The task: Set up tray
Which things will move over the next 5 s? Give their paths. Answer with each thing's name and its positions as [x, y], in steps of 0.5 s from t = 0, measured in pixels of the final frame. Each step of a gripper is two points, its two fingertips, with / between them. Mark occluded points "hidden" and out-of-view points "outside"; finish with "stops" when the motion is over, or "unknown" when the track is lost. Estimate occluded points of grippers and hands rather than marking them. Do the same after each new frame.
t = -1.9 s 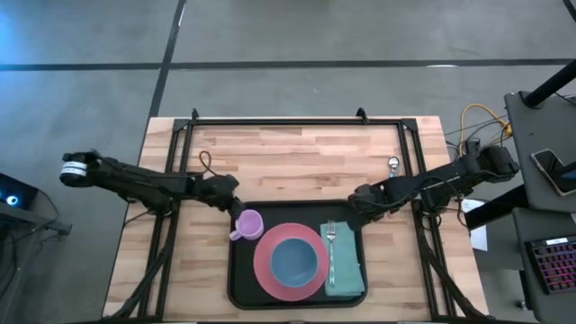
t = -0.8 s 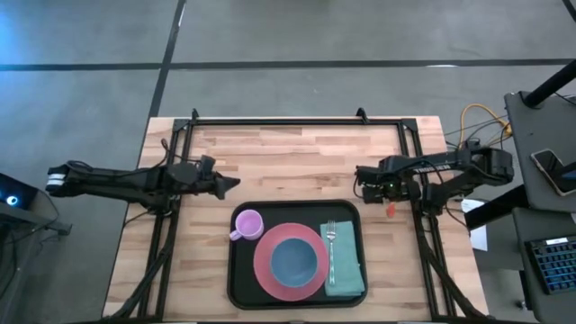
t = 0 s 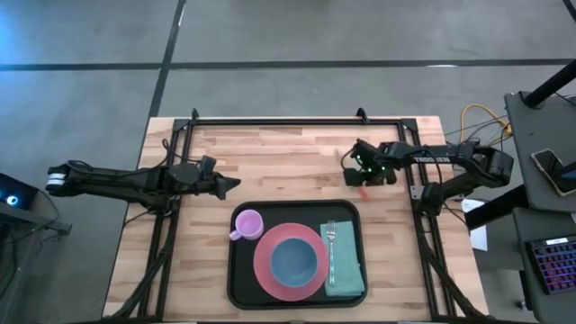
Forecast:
orange-handled knife: [353, 177] [350, 177] [347, 177] [344, 176] [346, 179] [349, 182] [350, 182] [351, 183] [352, 184] [351, 187] [350, 191]
robot's right gripper: [355, 186]/[364, 186] [343, 165]/[352, 161] [346, 177]/[352, 170] [337, 177]/[341, 174] [341, 179]/[342, 178] [345, 178]/[345, 178] [345, 180]/[350, 175] [350, 185]/[354, 181] [353, 185]/[353, 184] [350, 182]/[350, 181] [353, 191]/[353, 190]

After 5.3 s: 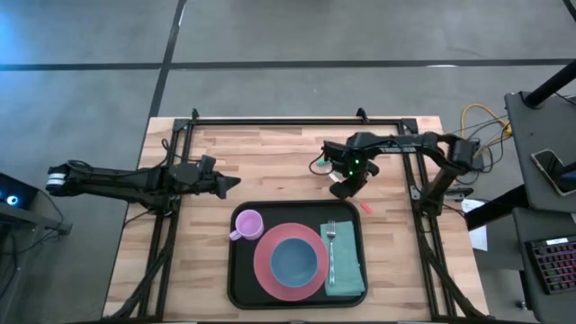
orange-handled knife: [350, 193] [346, 216] [342, 240] [340, 248] [339, 252] stops
robot's left gripper: [241, 180]/[241, 180] [241, 180]/[241, 180] [241, 181]/[241, 181] [242, 184]/[242, 184] [242, 184]/[242, 184] [242, 184]/[242, 184] [244, 181]/[244, 181] [262, 163]/[264, 165] [303, 151]/[307, 159] [319, 155]/[321, 162] [322, 155]/[325, 162]
robot's right gripper: [352, 196]/[352, 196] [350, 214]/[350, 214] [343, 248]/[344, 248] [337, 256]/[337, 256] [335, 259]/[341, 259] [334, 238]/[344, 237] [329, 191]/[337, 187] [349, 195]/[356, 191] [362, 208]/[370, 205] stops

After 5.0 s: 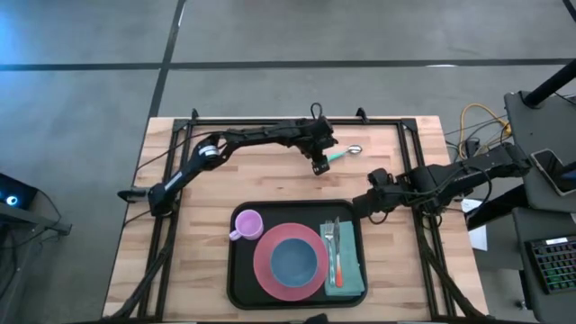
teal-handled spoon: [340, 155] [341, 154] [342, 154] [343, 154] [344, 156] [345, 159] [347, 162] [352, 152] [350, 131] [329, 121] [329, 124]
robot's left gripper: [322, 155]/[325, 162] [322, 160]/[326, 166] [324, 155]/[328, 160] [324, 161]/[328, 167] [323, 163]/[324, 166] [325, 161]/[326, 164] [326, 165]/[327, 168] [330, 159]/[331, 161] [330, 144]/[331, 146] [313, 144]/[312, 144] [314, 146]/[312, 147]
robot's right gripper: [361, 204]/[369, 201] [362, 204]/[369, 201] [362, 204]/[368, 202] [362, 204]/[368, 203] [362, 204]/[368, 203] [363, 204]/[368, 202] [365, 191]/[369, 190] [373, 174]/[377, 175] [357, 151]/[361, 152] [347, 155]/[350, 151] [338, 148]/[340, 144]

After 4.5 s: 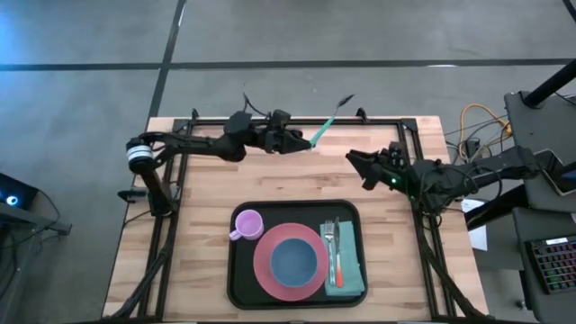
teal-handled spoon: [329, 121] [329, 124] [328, 126] [328, 128] [327, 126] [327, 125] [319, 121] [319, 127] [329, 153] [347, 210] [345, 252]
robot's left gripper: [313, 144]/[312, 144] [314, 146]/[312, 147] [312, 151]/[309, 151] [309, 151]/[306, 151] [309, 149]/[306, 150] [310, 150]/[307, 150] [315, 152]/[310, 152] [314, 156]/[310, 156] [310, 162]/[307, 161] [303, 167]/[300, 167] [302, 168]/[299, 167]
robot's right gripper: [347, 155]/[350, 151] [338, 148]/[340, 144] [321, 143]/[323, 138] [318, 136]/[319, 130] [315, 136]/[316, 131] [316, 134]/[316, 132] [316, 133]/[316, 133] [317, 135]/[317, 135] [329, 162]/[329, 161] [347, 213]/[347, 213] [348, 256]/[348, 256]

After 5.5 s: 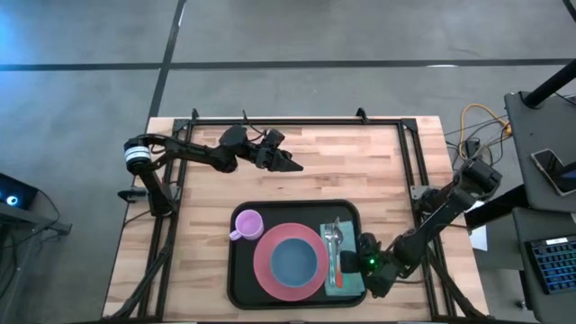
robot's right gripper: [343, 264]/[343, 264] [352, 260]/[353, 260] [351, 264]/[352, 264] [348, 268]/[352, 268] [349, 262]/[352, 262] [348, 256]/[351, 256] [348, 256]/[349, 255] [346, 248]/[348, 248] [345, 250]/[347, 250] [353, 214]/[355, 214] [335, 210]/[335, 209]

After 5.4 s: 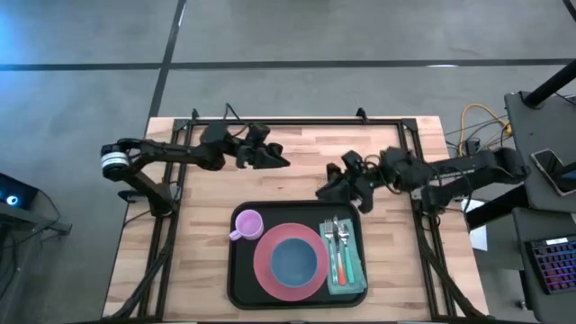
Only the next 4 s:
robot's left gripper: [289, 163]/[285, 164] [267, 171]/[262, 172] [239, 172]/[233, 177] [233, 181]/[228, 185] [239, 183]/[235, 187] [217, 184]/[212, 189] [206, 192]/[199, 197] stops
robot's right gripper: [318, 198]/[316, 196] [348, 168]/[348, 167] [370, 176]/[369, 174] [371, 182]/[371, 180] [366, 183]/[366, 181] [363, 185]/[363, 184] [365, 190]/[365, 189] [368, 206]/[367, 204] [368, 206]/[367, 204]

